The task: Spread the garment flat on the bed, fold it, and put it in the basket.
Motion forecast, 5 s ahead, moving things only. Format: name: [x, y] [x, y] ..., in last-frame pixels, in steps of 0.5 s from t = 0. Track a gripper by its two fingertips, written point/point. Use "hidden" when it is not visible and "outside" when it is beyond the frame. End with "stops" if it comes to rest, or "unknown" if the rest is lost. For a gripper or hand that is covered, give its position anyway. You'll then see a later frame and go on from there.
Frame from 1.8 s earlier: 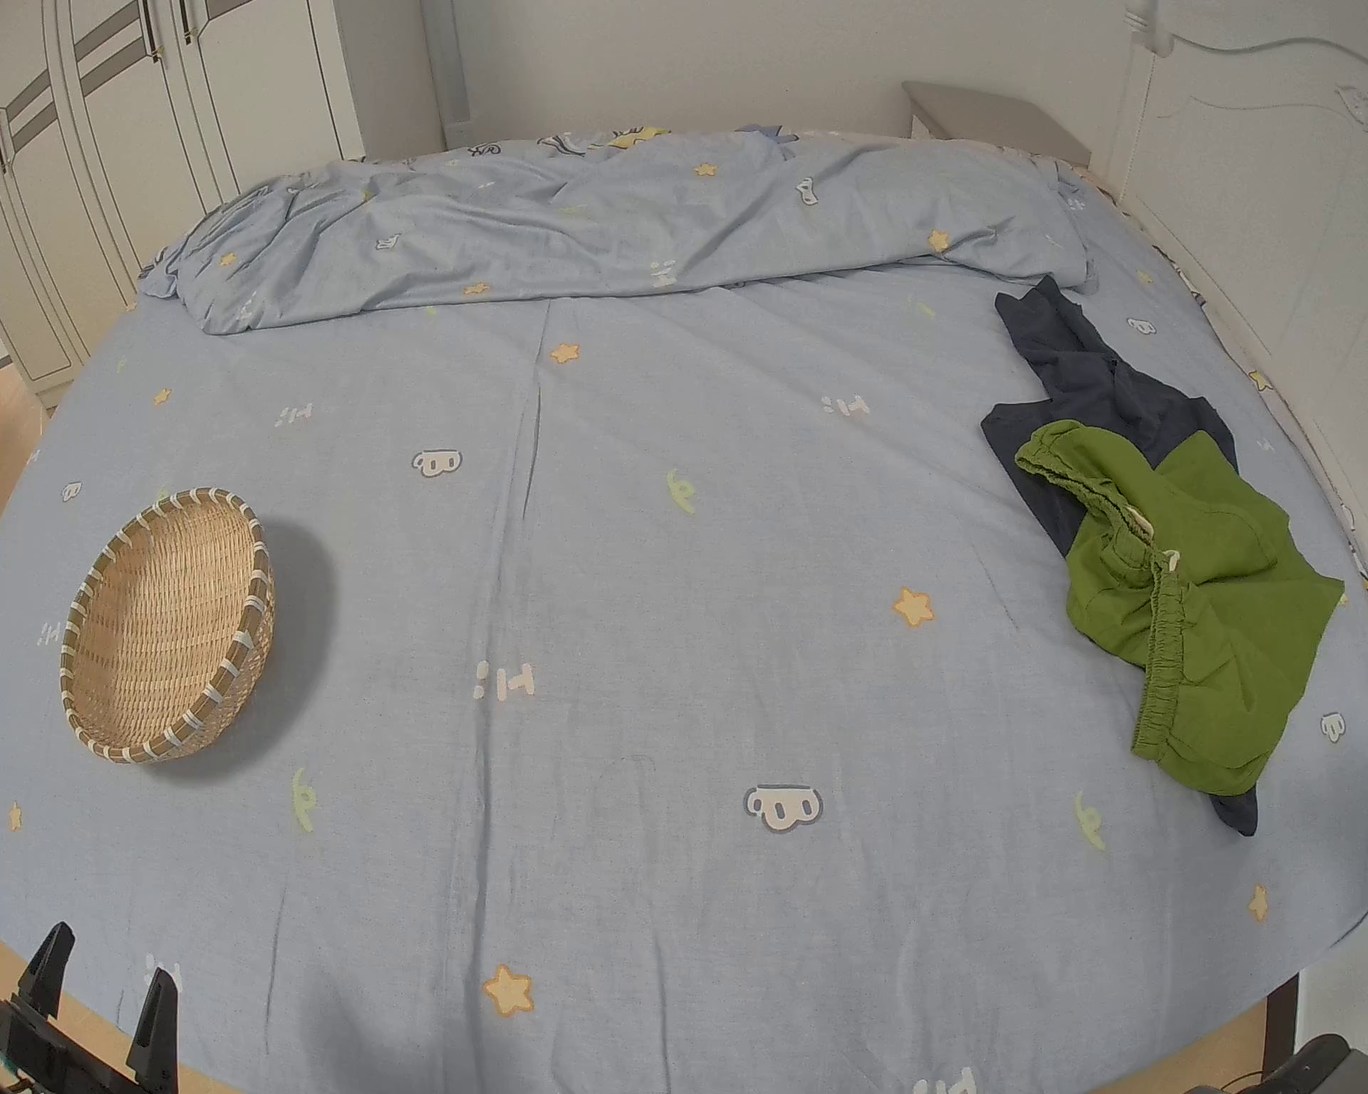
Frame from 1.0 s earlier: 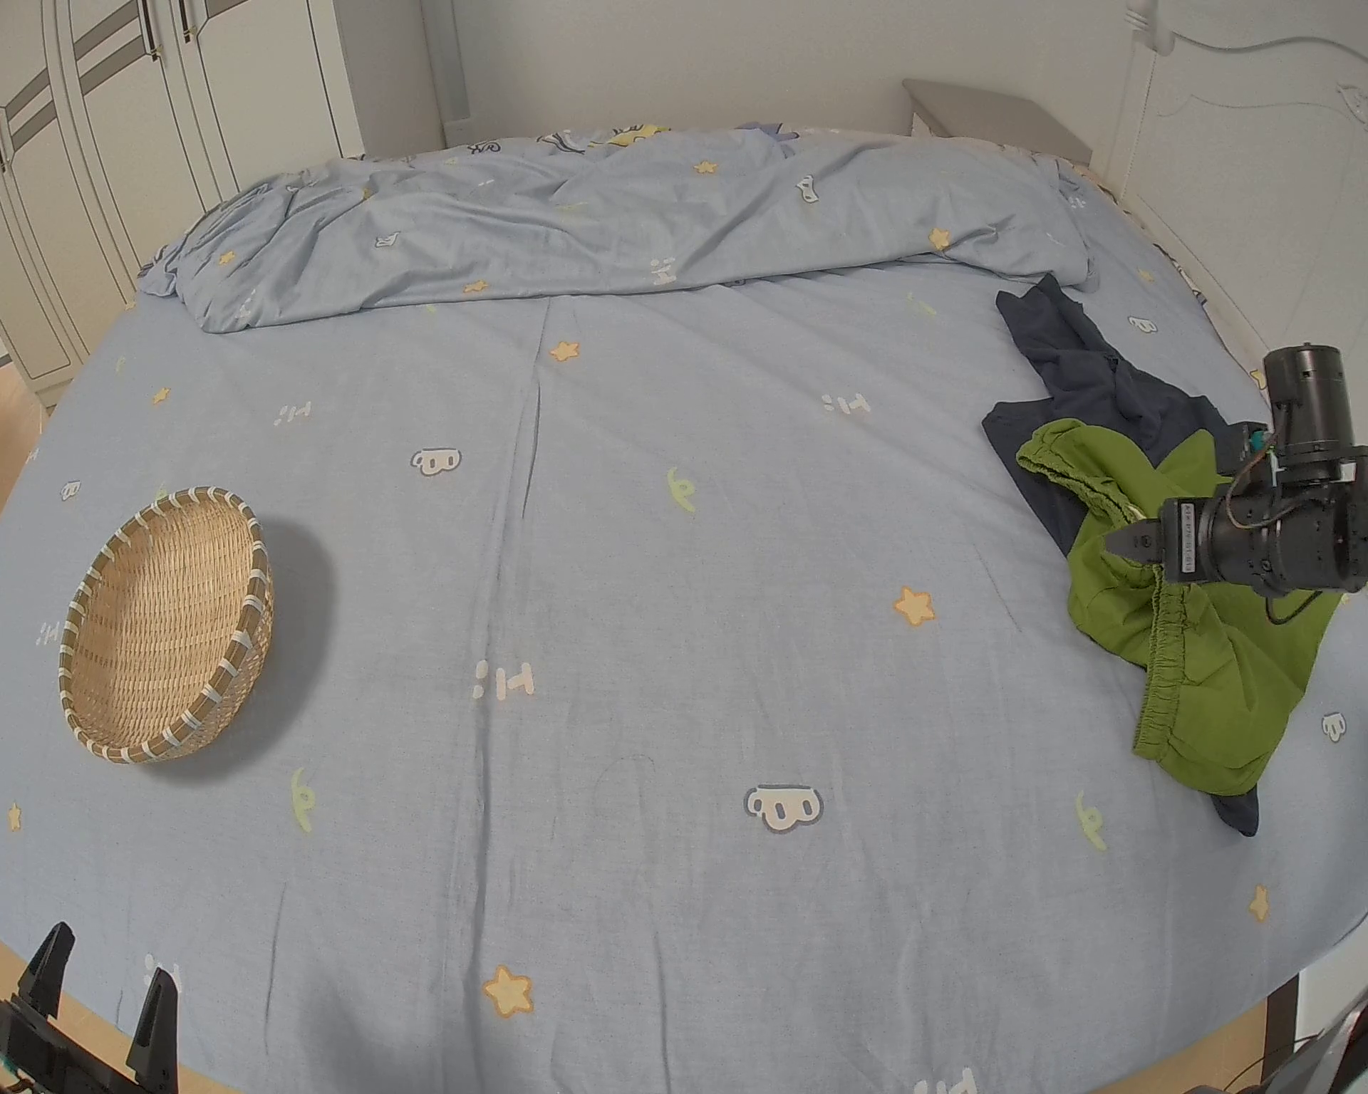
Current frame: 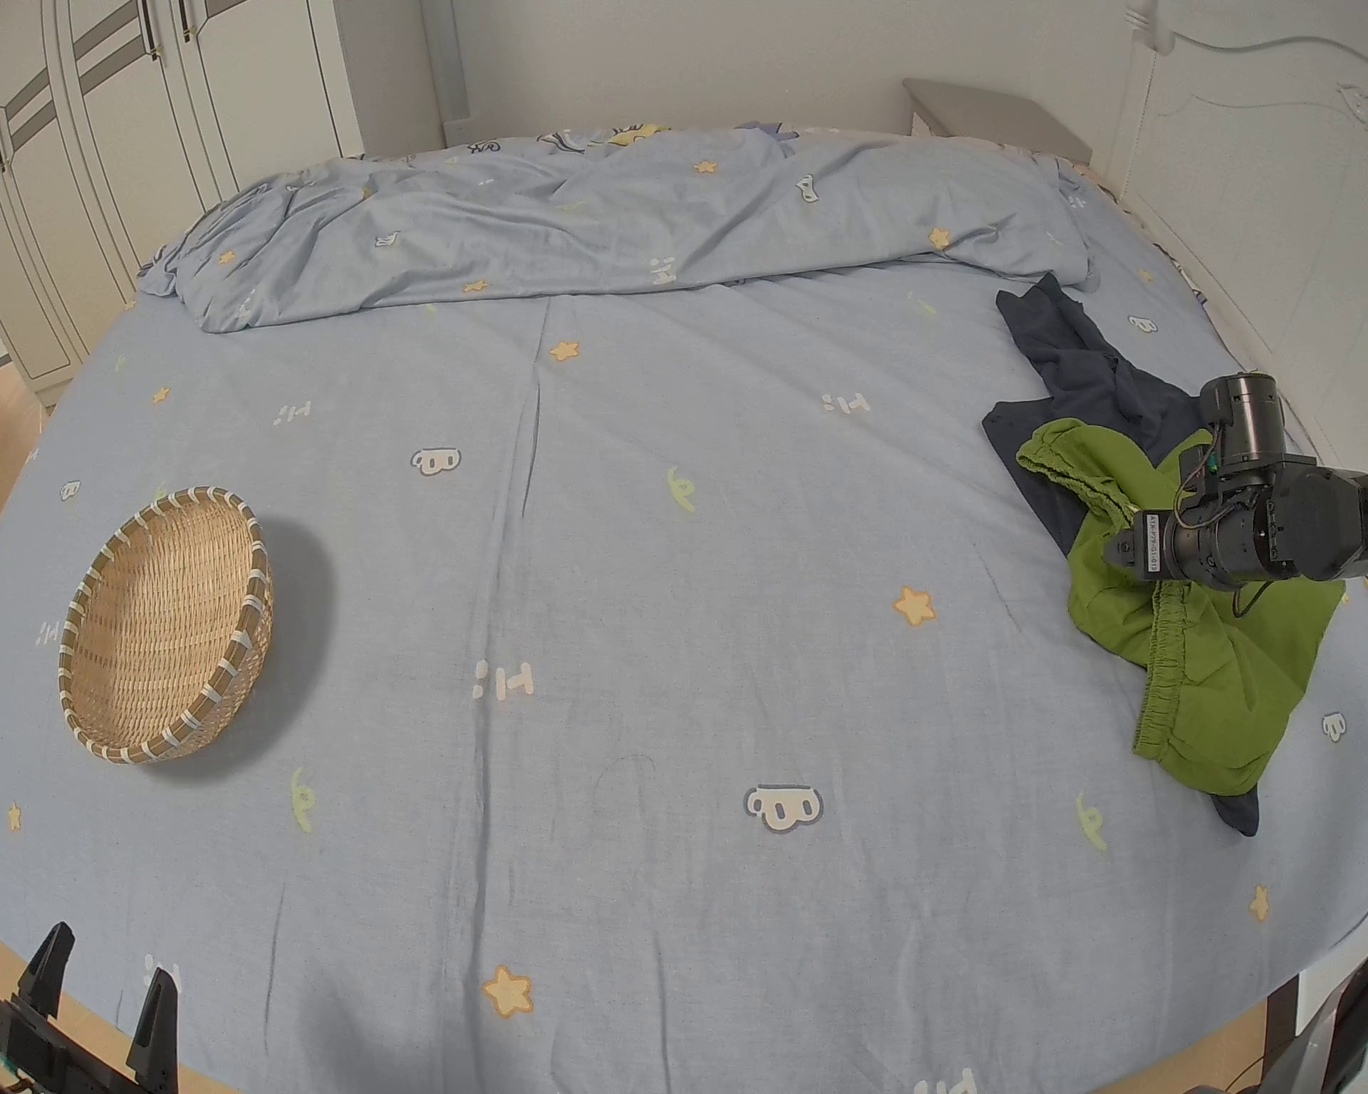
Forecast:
green drawstring shorts: [1189, 596] [1191, 594] [1172, 585] [1126, 592] [928, 647] [785, 712] [720, 746] [708, 750] stops
robot's left gripper: [59, 916]/[154, 966] [59, 916]/[154, 967] [59, 916]/[154, 967] [59, 916]/[154, 966] [58, 916]/[154, 966] [58, 916]/[154, 966] [59, 916]/[155, 967] [24, 890]/[107, 941] [62, 787]/[47, 798] [332, 878]/[391, 878] [393, 928]/[443, 923]
robot's right gripper: [1101, 558]/[1177, 554] [1129, 548]/[1138, 547] [1146, 496]/[1155, 497] [1074, 440]/[1084, 445] [785, 360]/[800, 370] [462, 446]/[482, 453] [389, 567]/[556, 591] [495, 568]/[656, 590] [809, 555]/[921, 603] [1034, 570]/[1091, 629] [1086, 592]/[1127, 649]

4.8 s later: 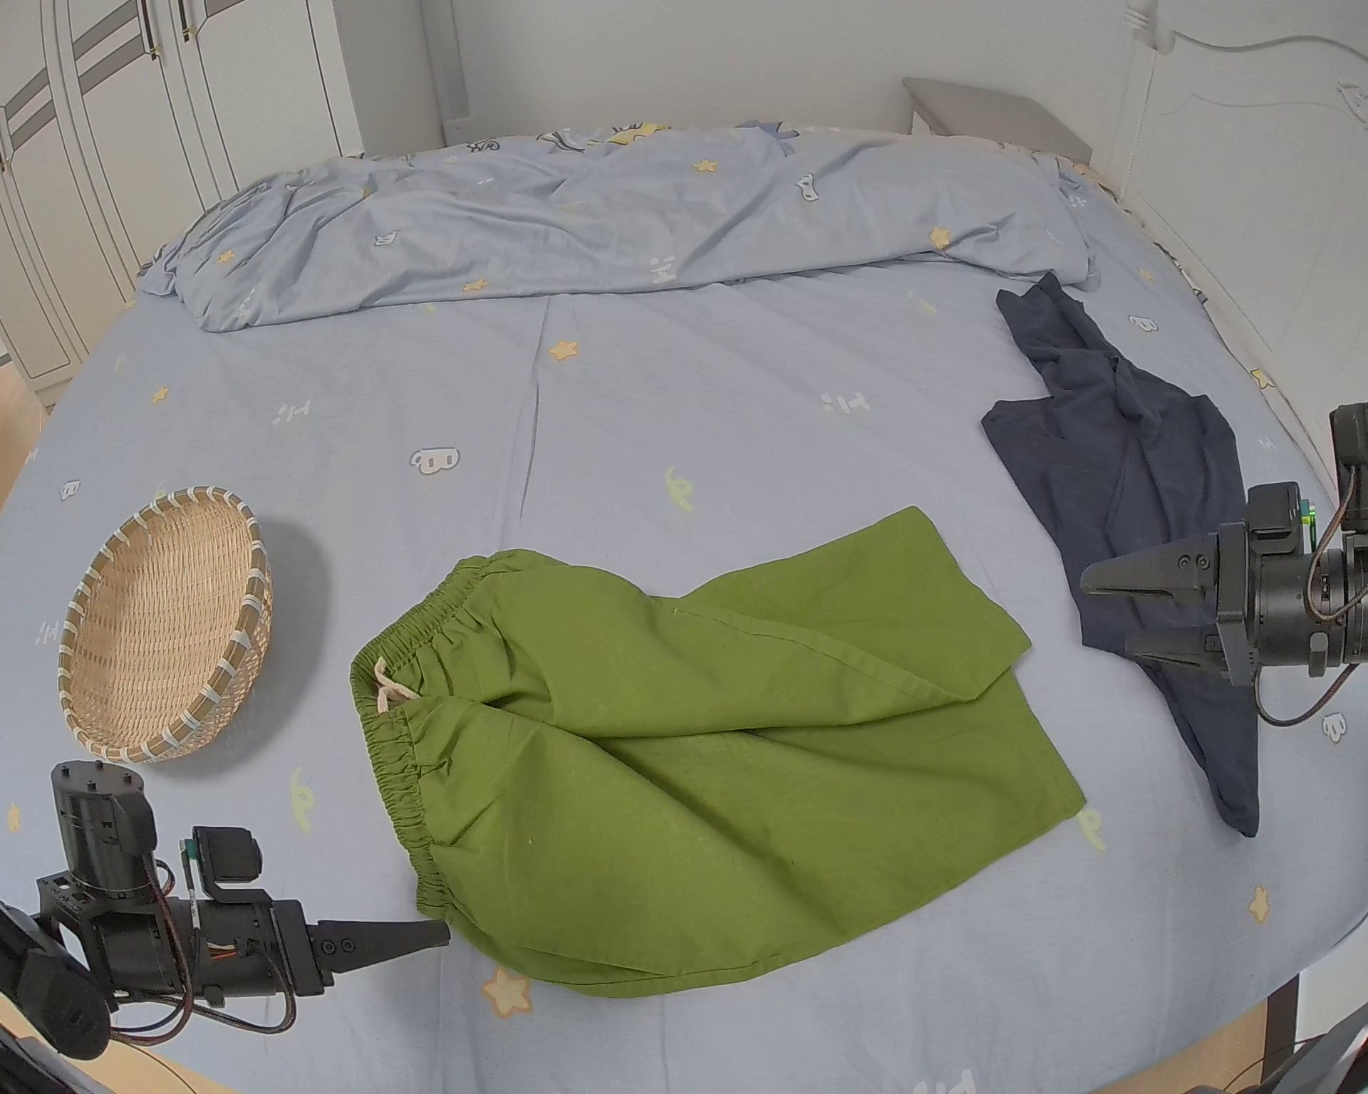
robot's left gripper: [386, 921]/[436, 921] [407, 904]/[457, 897] [424, 893]/[474, 887] [431, 895]/[480, 885] [442, 883]/[446, 882] [401, 897]/[405, 895] [361, 923]/[365, 921] [354, 921]/[357, 920] stops
robot's right gripper: [1078, 589]/[1121, 646] [1088, 595]/[1129, 651] [1087, 597]/[1128, 653] [1085, 600]/[1127, 655] [1083, 607]/[1126, 662] [1083, 643]/[1126, 694] [1048, 813]/[1096, 825] [1030, 821]/[1067, 836] [1010, 815]/[1040, 830] [1021, 819]/[1038, 833] [1052, 818]/[1054, 820]

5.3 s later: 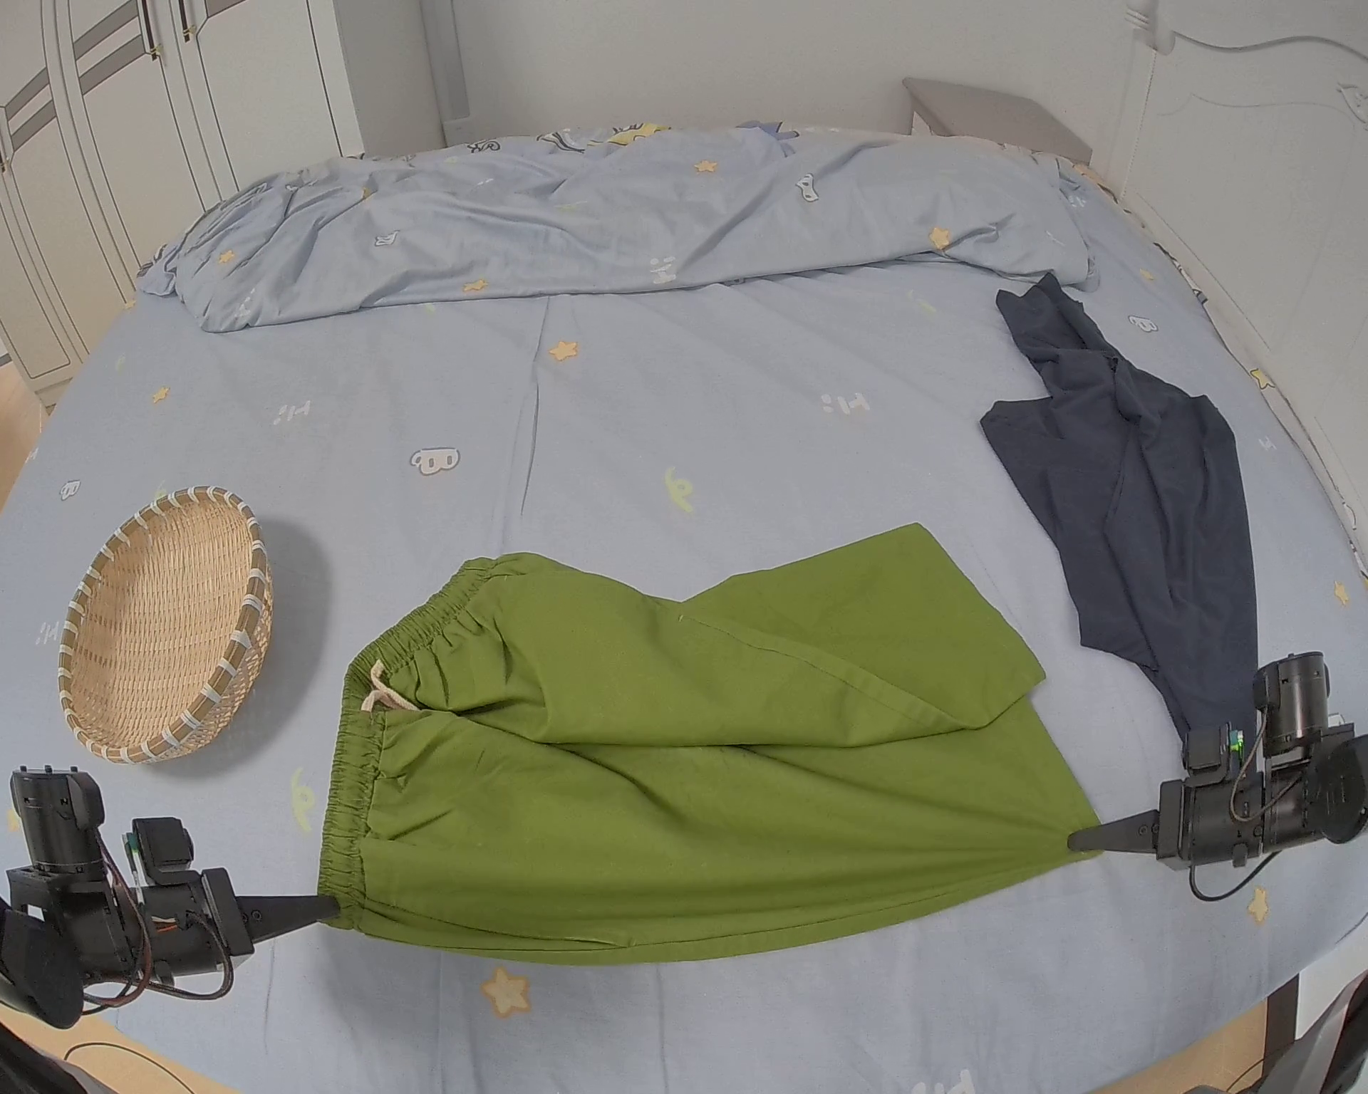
green drawstring shorts: [692, 754] [685, 792] [682, 809] [682, 814] [682, 814] [682, 814] [682, 814] [682, 814] [682, 814] [682, 812] [671, 788]
robot's left gripper: [321, 894]/[324, 892] [305, 900]/[309, 899] [306, 919]/[309, 918] [304, 940]/[338, 941] [281, 917]/[326, 916] [264, 701]/[316, 681] [359, 497]/[419, 451] [448, 571]/[513, 532] [466, 596]/[514, 570] [475, 579]/[481, 576] [384, 509]/[389, 505]
robot's right gripper: [1069, 843]/[1072, 844] [1056, 946]/[1060, 945] [1045, 981]/[1049, 980] [1019, 994]/[1054, 985] [1028, 956]/[1074, 935] [1060, 785]/[1115, 776] [1035, 649]/[1094, 646] [1000, 660]/[1064, 652] stops

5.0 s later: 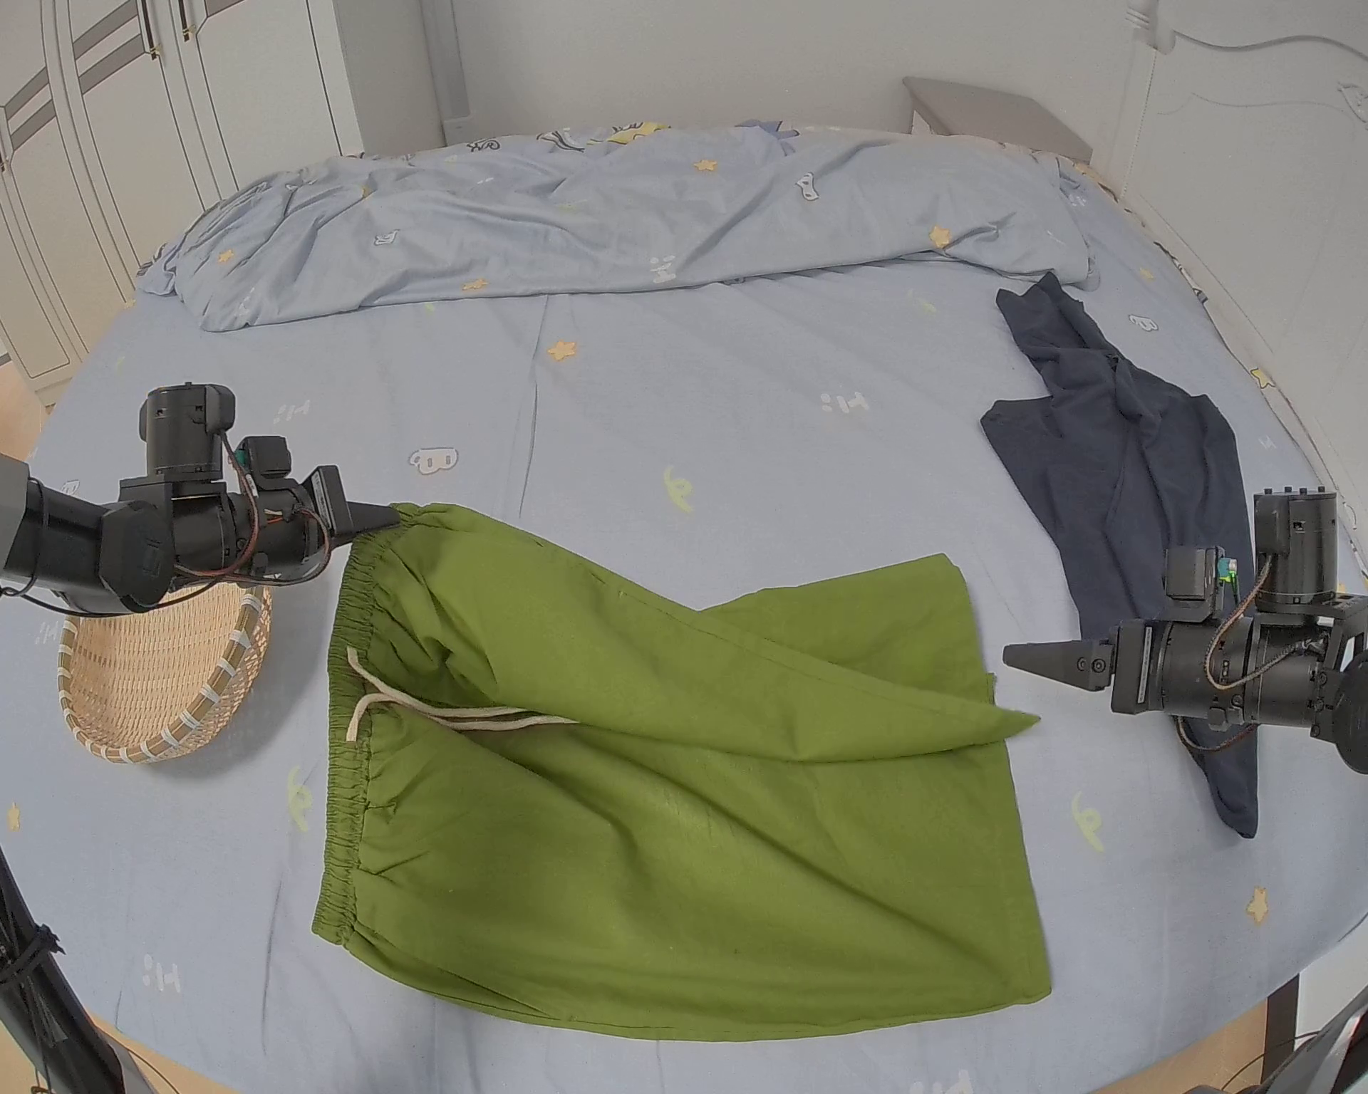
green drawstring shorts: [671, 788] [669, 784] [669, 784] [669, 784] [669, 783] [669, 779] [673, 756] [682, 733] [684, 735] [676, 727] [669, 715]
robot's left gripper: [384, 509]/[389, 505] [379, 501]/[383, 497] [378, 501]/[383, 497] [378, 500]/[383, 496] [377, 500]/[381, 496] [374, 498]/[378, 494] [355, 487]/[360, 483] [344, 481]/[349, 478] [343, 487]/[347, 483] [340, 476]/[344, 472] [330, 460]/[335, 456]
robot's right gripper: [998, 662]/[1062, 656] [987, 675]/[1051, 672] [959, 720]/[1016, 701] [941, 720]/[998, 696] [962, 715]/[967, 713] [974, 692]/[979, 691] [988, 583]/[995, 583] [1026, 512]/[1034, 511] [1031, 522]/[1039, 521] [993, 475]/[1001, 476] [950, 424]/[958, 425]

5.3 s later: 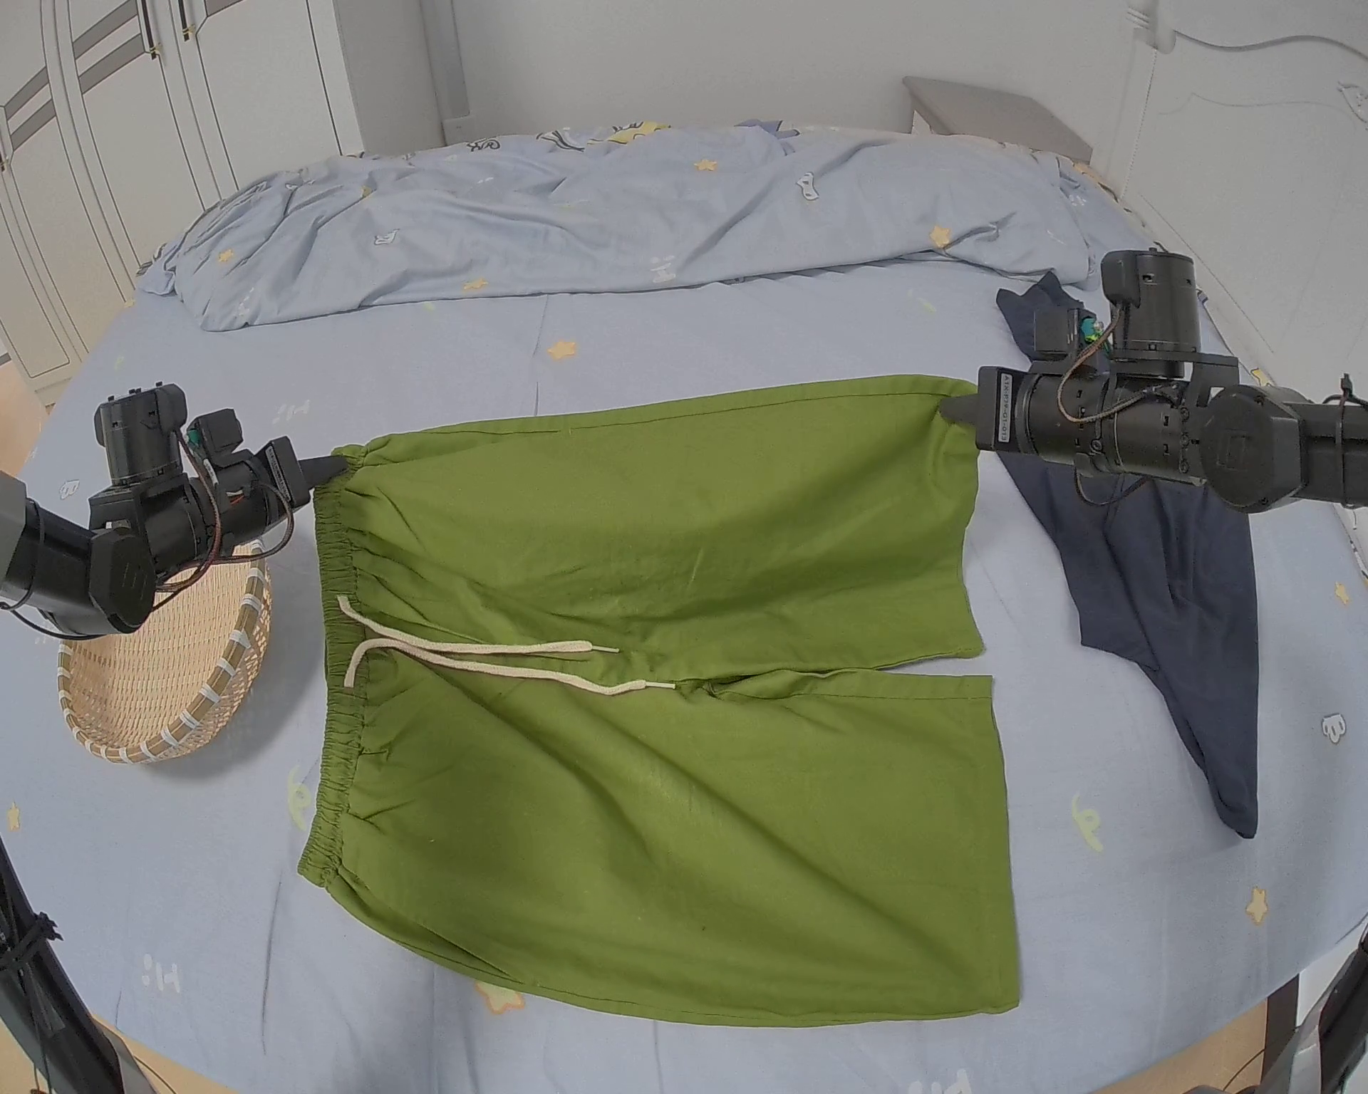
robot's left gripper: [329, 455]/[334, 452] [337, 467]/[341, 465] [335, 462]/[340, 459] [344, 468]/[349, 465] [325, 485]/[381, 452] [312, 458]/[371, 417] [301, 623]/[351, 571] [280, 839]/[312, 797] [305, 871]/[341, 841] [314, 842]/[346, 810] [327, 844]/[337, 833]
robot's right gripper: [936, 416]/[944, 417] [932, 407]/[940, 407] [911, 416]/[919, 415] [901, 429]/[909, 429] [855, 434]/[941, 431] [882, 402]/[972, 413] [966, 559]/[1050, 578] [1048, 715]/[1115, 728] [1069, 691]/[1131, 706] [1069, 690]/[1132, 705] [1068, 704]/[1130, 718]

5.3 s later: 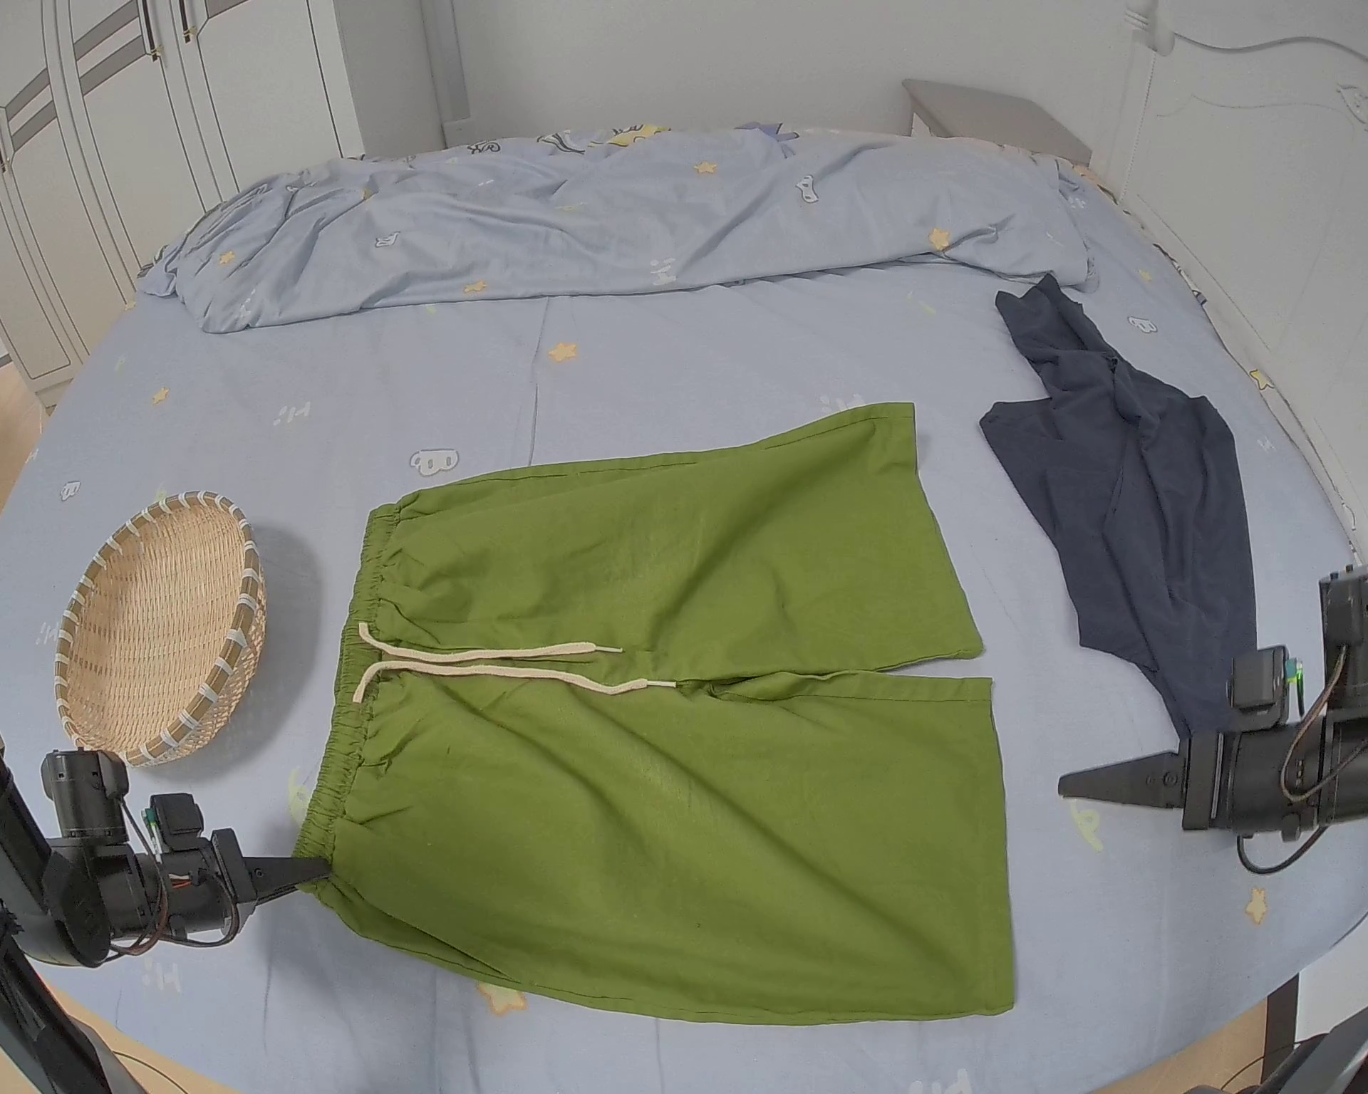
green drawstring shorts: [665, 727] [662, 732] [659, 739] [658, 739] [658, 739] [659, 746] [660, 754] [661, 752] [666, 691] [670, 629] [673, 588]
robot's left gripper: [316, 861]/[320, 857] [299, 897]/[302, 894] [302, 903]/[305, 900] [305, 905]/[308, 902] [305, 905]/[308, 902] [303, 904]/[306, 901] [300, 903]/[303, 900] [293, 948]/[298, 947] [284, 896]/[286, 891] [253, 684]/[255, 675] [303, 523]/[307, 513]
robot's right gripper: [1054, 792]/[1114, 797] [1011, 937]/[1059, 934] [984, 1001]/[1029, 998] [968, 998]/[1009, 996] [939, 1013]/[993, 1002] [933, 1014]/[984, 1006] [975, 1001]/[978, 1001] [999, 1027]/[1003, 1027] [1017, 965]/[1021, 965] [1041, 676]/[1045, 679] [990, 433]/[996, 437]

